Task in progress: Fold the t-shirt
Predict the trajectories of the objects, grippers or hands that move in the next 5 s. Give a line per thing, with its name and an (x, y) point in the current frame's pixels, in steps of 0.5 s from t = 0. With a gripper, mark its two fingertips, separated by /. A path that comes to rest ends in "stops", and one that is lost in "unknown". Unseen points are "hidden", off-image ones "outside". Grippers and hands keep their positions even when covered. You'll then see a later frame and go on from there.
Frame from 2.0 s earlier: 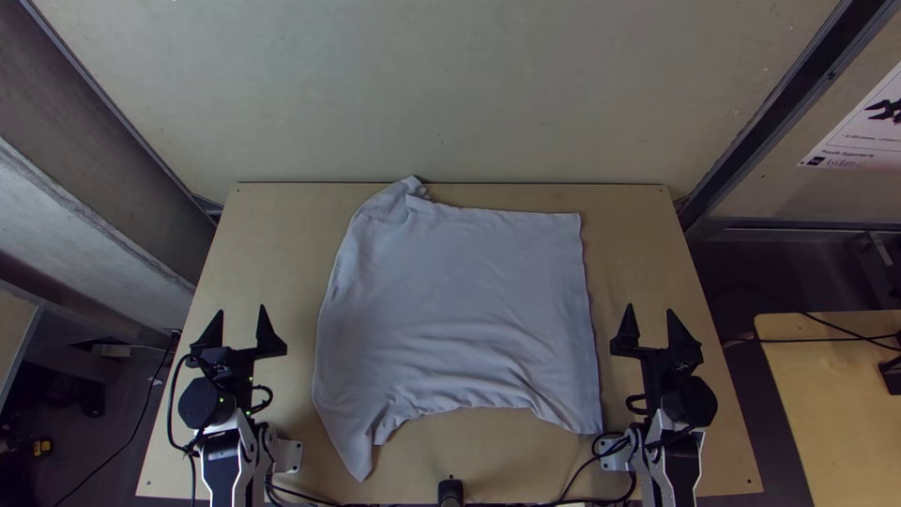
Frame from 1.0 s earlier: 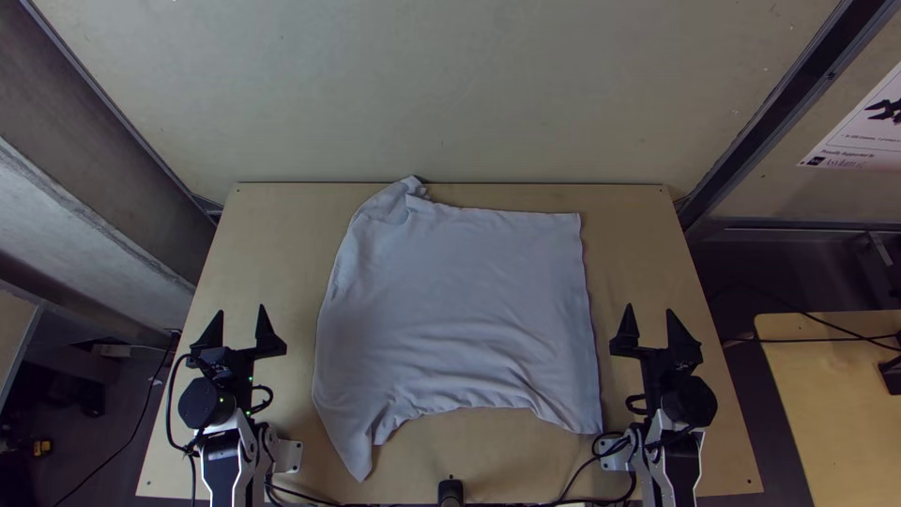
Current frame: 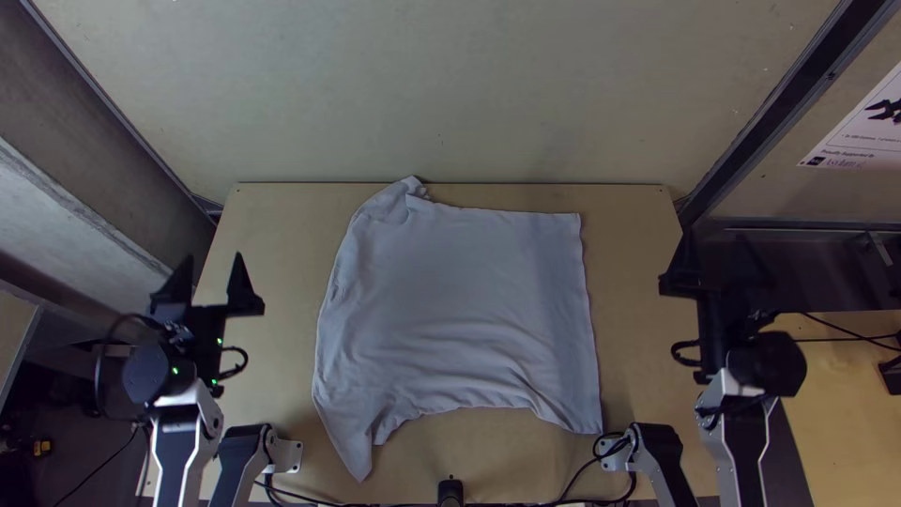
robot's left gripper: (197, 250)/(250, 248) (211, 157)/(266, 157) (269, 122)/(316, 125) (314, 145)/(352, 149) (340, 173)/(373, 176) (354, 191)/(385, 195) (359, 195)/(389, 199) (356, 197)/(386, 201) (352, 195)/(382, 199) (328, 181)/(360, 183) (322, 176)/(354, 176)
robot's right gripper: (684, 223)/(739, 230) (695, 157)/(750, 167) (657, 127)/(706, 135) (606, 158)/(645, 167) (582, 189)/(617, 201) (581, 193)/(614, 206) (573, 210)/(606, 223) (564, 205)/(594, 218) (558, 213)/(588, 224) (555, 201)/(586, 211) (555, 177)/(586, 187)

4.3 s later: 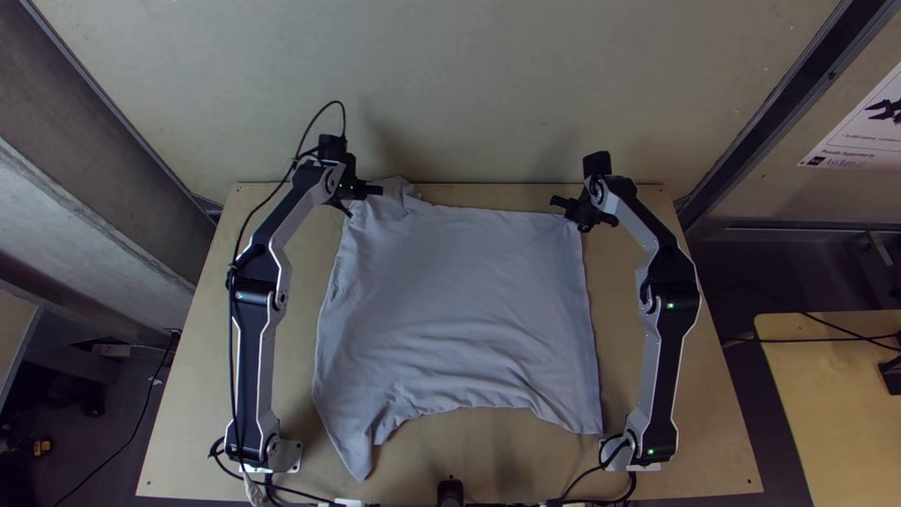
robot's left gripper: (342, 188)/(374, 191) (321, 173)/(354, 174) (337, 181)/(337, 181) (330, 187)/(330, 187) (319, 210)/(324, 210) (306, 255)/(336, 256) (290, 275)/(326, 272) (282, 270)/(320, 269) (277, 286)/(317, 290) (288, 298)/(328, 306) (285, 316)/(325, 324)
robot's right gripper: (557, 212)/(588, 222) (555, 176)/(586, 186) (554, 189)/(585, 197) (560, 192)/(593, 198) (567, 210)/(603, 216) (568, 241)/(603, 246) (569, 263)/(605, 268) (595, 275)/(636, 280) (596, 348)/(639, 346) (581, 387)/(621, 385) (569, 387)/(608, 385)

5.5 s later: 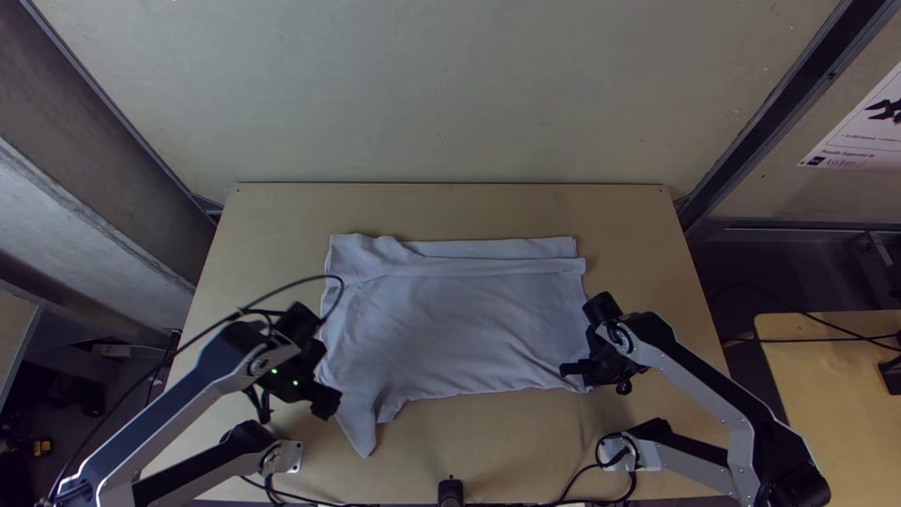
light grey t-shirt: (449, 324) (449, 324) (449, 324) (448, 321) (448, 308) (448, 292) (448, 283) (448, 279) stops
robot's left gripper: (299, 393)/(335, 410) (310, 404)/(345, 422) (319, 406)/(353, 422) (306, 381)/(343, 389) (288, 353)/(325, 357) (284, 316)/(322, 318) (309, 285)/(309, 285) (317, 263)/(317, 263) (327, 245)/(327, 245) (324, 252)/(355, 256) (301, 256)/(331, 252)
robot's right gripper: (567, 383)/(605, 381) (566, 379)/(604, 376) (565, 366)/(604, 365) (564, 358)/(603, 356) (575, 349)/(614, 351) (573, 317)/(613, 319) (564, 286)/(603, 289) (562, 266)/(600, 269) (557, 254)/(593, 257) (560, 253)/(595, 256) (582, 247)/(620, 252)

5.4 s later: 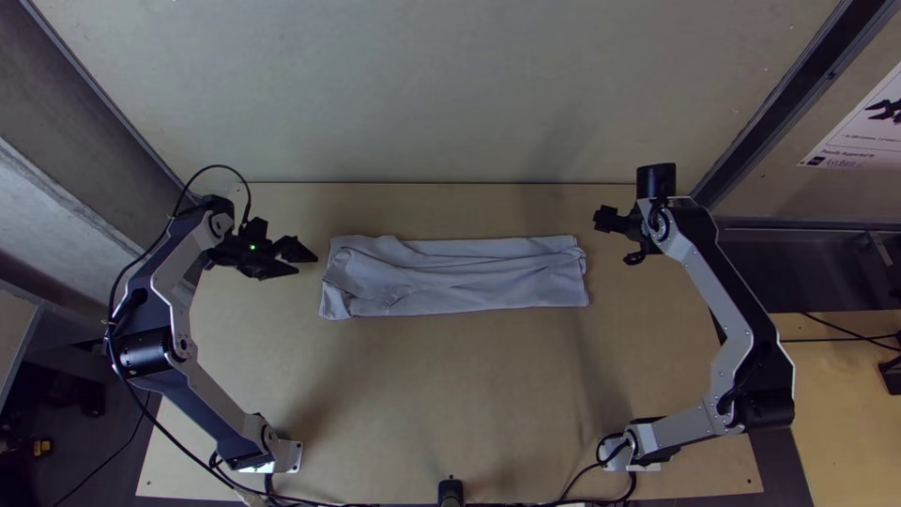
light grey t-shirt: (452, 276) (452, 276) (452, 276) (450, 275) (428, 277) (379, 273) (344, 271) (368, 274) (389, 274) (397, 274) (398, 276)
robot's left gripper: (294, 272)/(317, 259) (310, 284)/(325, 268) (344, 284)/(362, 270) (358, 280)/(385, 272) (315, 281)/(345, 273) (220, 261)/(258, 261) (241, 236)/(282, 252) (311, 230)/(346, 255) (366, 244)/(395, 270) (435, 250)/(468, 266) (447, 237)/(482, 246)
robot's right gripper: (605, 220)/(646, 230) (610, 215)/(651, 227) (610, 226)/(651, 238) (610, 237)/(651, 248) (607, 246)/(647, 259) (607, 249)/(646, 262) (610, 248)/(650, 261) (619, 250)/(658, 265) (623, 260)/(662, 275) (620, 270)/(659, 286) (624, 269)/(664, 284)

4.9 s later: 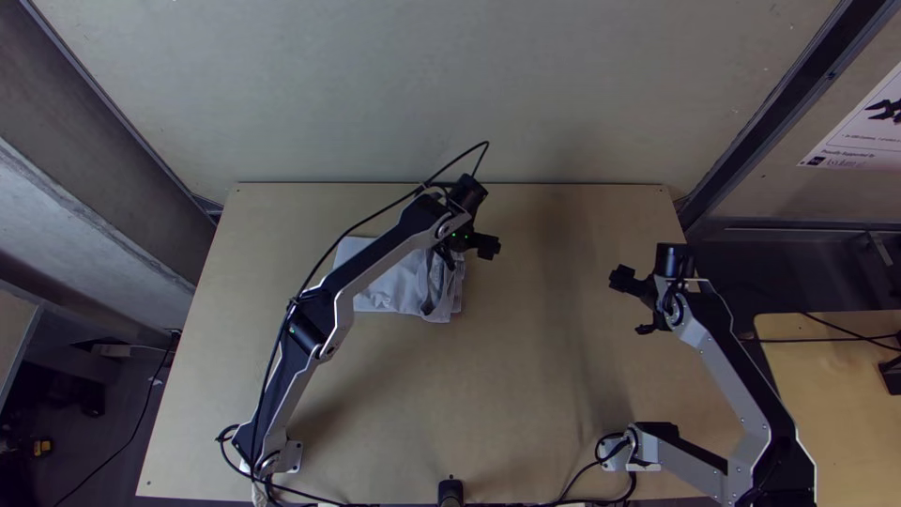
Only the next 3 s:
robot's left gripper: (454, 241)/(489, 250) (375, 188)/(415, 196) (230, 146)/(283, 151) (161, 209)/(220, 205) (201, 278)/(254, 276) (225, 306)/(273, 305) (228, 309)/(275, 308)
robot's right gripper: (622, 274)/(661, 290) (652, 199)/(701, 209) (678, 124)/(745, 127) (707, 246)/(774, 247) (649, 297)/(704, 294) (603, 308)/(649, 304) (600, 310)/(643, 307)

